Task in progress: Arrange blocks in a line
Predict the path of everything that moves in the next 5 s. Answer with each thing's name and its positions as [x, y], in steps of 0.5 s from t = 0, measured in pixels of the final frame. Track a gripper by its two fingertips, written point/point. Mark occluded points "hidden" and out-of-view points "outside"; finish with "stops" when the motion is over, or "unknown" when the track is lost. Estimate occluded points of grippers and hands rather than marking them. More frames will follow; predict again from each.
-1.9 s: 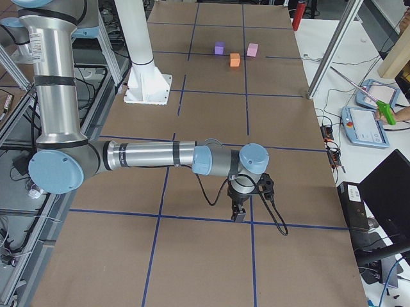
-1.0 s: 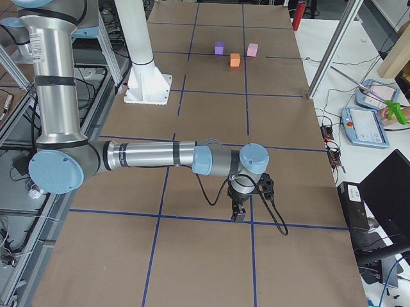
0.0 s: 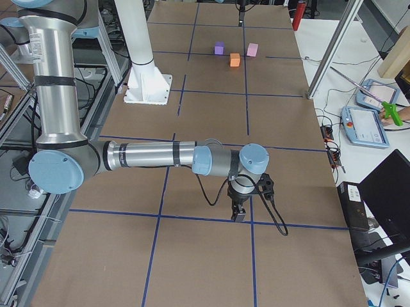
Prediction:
orange block: [234, 60] [234, 60] [234, 60] [234, 60] [234, 60] [234, 60] [235, 60] [236, 59] [237, 47] [239, 37] [239, 31]
right gripper: [240, 26]/[240, 23] [237, 37]/[237, 34] [235, 49]/[235, 45] [233, 57]/[233, 53] [235, 59]/[235, 55] [237, 61]/[237, 57] [238, 61]/[238, 57] [238, 60]/[238, 56] [239, 48]/[239, 44] [240, 39]/[240, 35] [241, 32]/[241, 28]

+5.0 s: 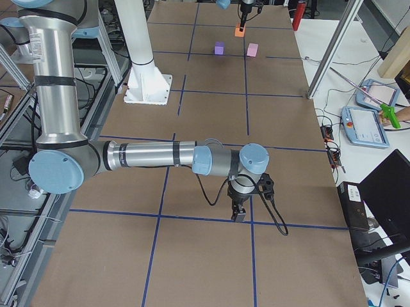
orange block: [240, 30] [238, 37] [237, 43] [237, 44] [236, 45] stops
right gripper: [242, 31]/[242, 28] [240, 38]/[240, 34] [238, 44]/[239, 40] [238, 45]/[238, 42] [238, 47]/[238, 43] [238, 48]/[238, 44] [238, 48]/[238, 44] [238, 49]/[238, 45] [240, 45]/[240, 41] [243, 38]/[243, 35] outside

